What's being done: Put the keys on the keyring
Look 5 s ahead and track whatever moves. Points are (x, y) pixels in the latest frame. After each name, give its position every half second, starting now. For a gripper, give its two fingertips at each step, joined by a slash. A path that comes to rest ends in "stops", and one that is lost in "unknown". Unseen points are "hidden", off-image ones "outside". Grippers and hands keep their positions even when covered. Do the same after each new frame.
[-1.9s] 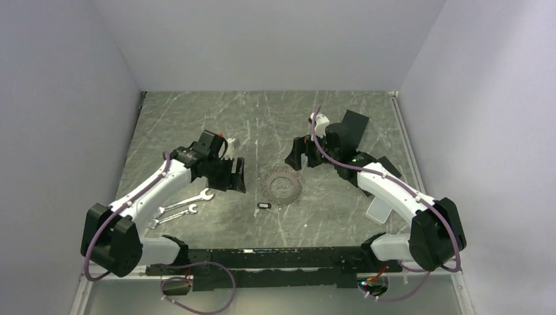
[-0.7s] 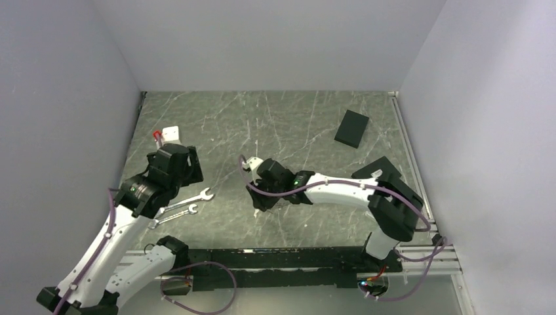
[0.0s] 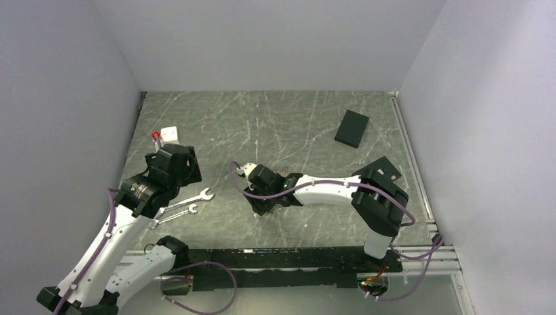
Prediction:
key with black tag: hidden hidden hidden hidden (258, 208) (261, 210) (267, 208) (268, 204) (265, 195) (262, 187) (266, 179)
robot's left gripper: (170, 173)/(194, 169) (171, 173)/(194, 169) (172, 173)/(196, 169) (205, 168)/(224, 173) (239, 180)/(245, 195) (250, 174)/(258, 182) (249, 167)/(253, 192) (274, 185)/(269, 205) (269, 203)/(269, 203) (261, 185)/(261, 185) (254, 167)/(255, 173)
robot's right gripper: (254, 210)/(260, 204) (256, 209)/(262, 204) (260, 205)/(260, 205) (256, 198)/(256, 198) (260, 206)/(260, 206) (262, 209)/(262, 208) (269, 204)/(269, 204) (267, 204)/(267, 204) (266, 202)/(266, 202) (265, 185)/(265, 185) (265, 172)/(265, 172)

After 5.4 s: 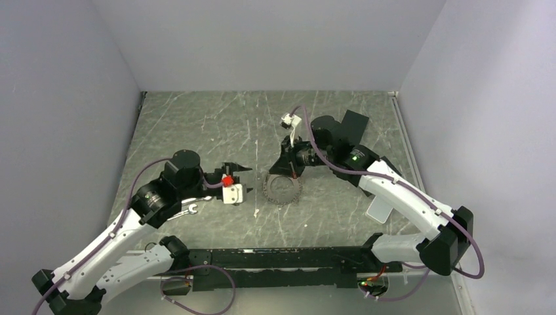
key with black tag: (268, 173) (266, 189) (266, 191) (268, 190) (270, 188) (271, 184) (272, 184) (273, 184) (281, 180) (299, 177) (315, 177)
robot's left gripper: (252, 170)/(253, 187) (262, 189)/(262, 196) (264, 181)/(264, 189) (268, 183)/(268, 187) (271, 183)/(271, 183) (270, 180)/(270, 180) (271, 180)/(271, 180) (272, 180)/(272, 180) (272, 174)/(273, 190) (268, 177)/(277, 192) (284, 182)/(290, 184)
robot's right gripper: (270, 171)/(270, 171) (266, 186)/(266, 186) (267, 186)/(267, 186) (269, 187)/(269, 187) (270, 186)/(271, 183) (276, 183)/(278, 176) (274, 184)/(275, 178) (273, 181)/(274, 180) (276, 178)/(276, 178) (305, 171)/(305, 171) (320, 173)/(320, 173)

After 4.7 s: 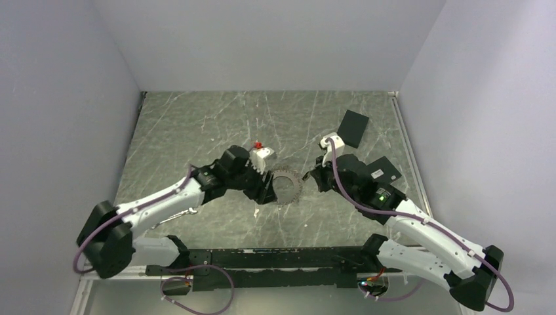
key with black tag: (306, 177) (320, 177) (320, 178) (321, 178) (321, 178) (324, 176) (333, 168) (336, 160) (335, 159) (341, 161) (342, 160)
metal keyring disc with small rings: (282, 185) (282, 185) (282, 185) (282, 185) (282, 185) (282, 185) (281, 185) hidden (278, 164) (302, 183) (300, 184)
robot's left gripper: (267, 190)/(276, 198) (284, 189)/(290, 191) (282, 201)/(287, 202) (284, 200)/(286, 200) (285, 203)/(288, 204) (284, 203)/(284, 203) (276, 196)/(276, 196) (274, 163)/(274, 163) (280, 169)/(280, 169) (300, 206)/(300, 206) (295, 198)/(295, 198)
robot's right gripper: (312, 171)/(312, 171) (324, 173)/(324, 173) (324, 174)/(324, 174) (324, 173)/(324, 173) (325, 174)/(325, 174) (325, 174)/(325, 174) (338, 164)/(338, 164) (340, 156)/(340, 156) (340, 155)/(340, 155) (346, 156)/(346, 156) (346, 156)/(346, 156)

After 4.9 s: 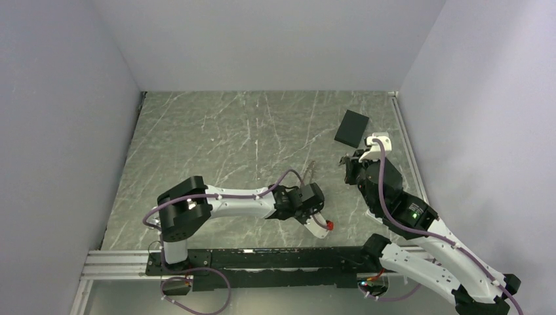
metal keyring disc with small rings: (307, 180) (277, 196) (268, 211) (268, 220) (268, 220) (268, 220) (268, 220) (268, 220) (268, 220) (270, 216) (270, 196)
robot's left gripper: (302, 202)/(302, 202) (291, 180)/(291, 180) (291, 195)/(291, 195) (294, 210)/(291, 216) (294, 193)/(291, 211) (284, 191)/(301, 199) (281, 209)/(292, 205) (284, 215)/(290, 210) (285, 210)/(288, 208) (287, 211)/(288, 210) (287, 200)/(287, 200)

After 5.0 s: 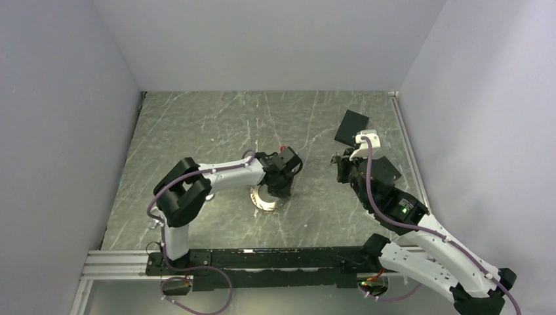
key with black tag: (334, 160) (333, 160) (332, 161) (331, 161) (331, 162) (331, 162) (331, 162) (331, 162) (318, 166) (304, 175) (295, 181)
metal keyring disc with small rings: (269, 194) (264, 190) (264, 189) (264, 189) (264, 189) (264, 189) (264, 190) (264, 190) (274, 189) (281, 192) (284, 188)
robot's left gripper: (285, 199)/(285, 199) (274, 196)/(285, 202) (273, 195)/(280, 197) (272, 200)/(280, 201) (275, 198)/(282, 198) (277, 201)/(280, 201) (276, 200)/(279, 200) (279, 199)/(279, 199) (280, 188)/(280, 188) (278, 185)/(278, 185) (281, 174)/(281, 174)
robot's right gripper: (338, 156)/(338, 156) (337, 156)/(337, 156) (337, 156)/(337, 156) (336, 156)/(336, 156) (335, 157)/(335, 157) (335, 157)/(335, 157) (335, 157)/(335, 157) (335, 157)/(335, 157) (331, 159)/(331, 159) (304, 172)/(304, 172) (297, 179)/(297, 179)

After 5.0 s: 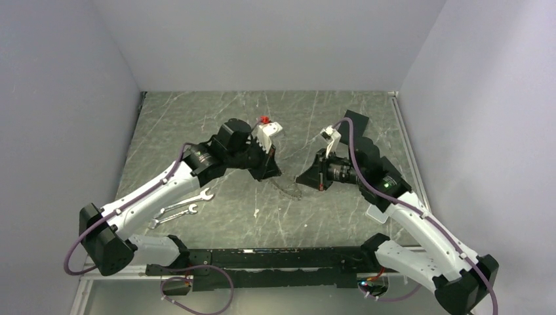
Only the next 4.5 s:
key with black tag: (295, 181) (288, 179) (288, 184) (289, 186) stops
metal keyring disc with small rings: (285, 186) (285, 196) stops
robot's left gripper: (281, 173)/(281, 173) (283, 176)/(283, 176) (285, 179)/(285, 179) stops

